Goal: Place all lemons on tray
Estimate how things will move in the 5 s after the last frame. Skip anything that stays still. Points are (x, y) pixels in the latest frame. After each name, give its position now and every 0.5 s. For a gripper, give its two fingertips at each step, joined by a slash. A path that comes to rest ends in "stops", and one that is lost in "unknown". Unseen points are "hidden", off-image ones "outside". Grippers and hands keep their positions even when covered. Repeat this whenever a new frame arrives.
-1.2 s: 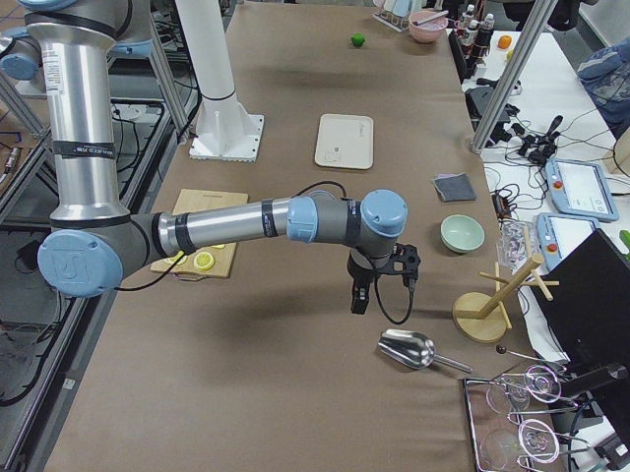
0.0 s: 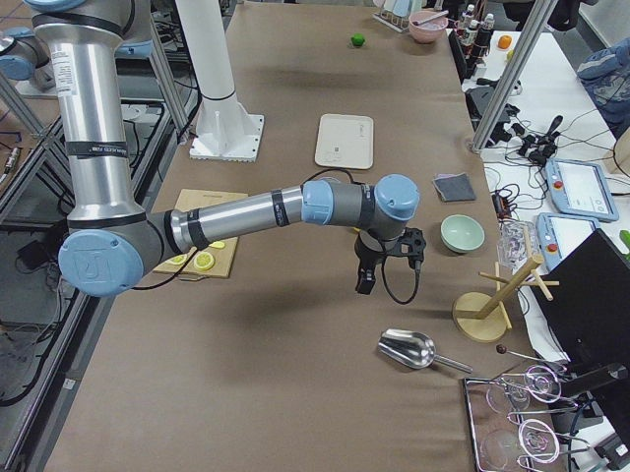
yellow lemon: (364, 223) (364, 223) (364, 223) (364, 223) (364, 223) (364, 223) (364, 223) (364, 223) (366, 220) (366, 202) (363, 169)
green lime: (357, 40) (357, 40) (357, 40) (357, 40) (357, 40) (357, 40) (357, 40) (357, 40) (358, 37) (359, 43) (359, 62)
right gripper: (362, 294)/(363, 290) (371, 261)/(371, 257) (379, 231)/(379, 226) (374, 223)/(374, 218) (372, 224)/(371, 216) (372, 227)/(370, 218) (370, 231)/(368, 221) (369, 233)/(367, 223) (370, 231)/(369, 220) (370, 212)/(368, 202) (366, 179)/(365, 169)
left gripper: outside outside outside (354, 28)/(354, 25) (354, 33)/(354, 29) (353, 41)/(353, 35) (353, 44)/(354, 37) (356, 44)/(356, 38) (358, 41)/(359, 35) (359, 46)/(360, 40) (358, 65)/(359, 59)

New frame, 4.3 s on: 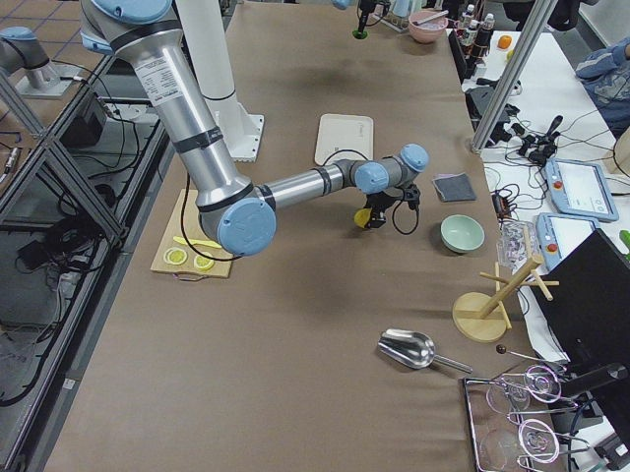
yellow lemon: (367, 217) (364, 184) (362, 151) (356, 146) (348, 149) (345, 151) stops
green lime: (359, 34) (359, 53) (359, 72) hidden hidden hidden hidden hidden hidden (346, 129) (346, 129)
right gripper: (371, 228)/(370, 217) (368, 195)/(367, 184) (365, 161)/(363, 151) (359, 156)/(357, 146) (352, 158)/(351, 148) (352, 159)/(351, 149) (355, 159)/(354, 149) (366, 180)/(364, 170) (380, 212)/(377, 201) (386, 248)/(384, 237) (385, 288)/(383, 278)
left gripper: (359, 37)/(360, 31) (358, 56)/(359, 50) (358, 75)/(358, 69) (355, 95)/(356, 89) (352, 115)/(353, 109) (353, 119)/(354, 113) (356, 113)/(357, 107) (361, 86)/(362, 81) (366, 49)/(367, 45) (369, 29)/(370, 26) outside

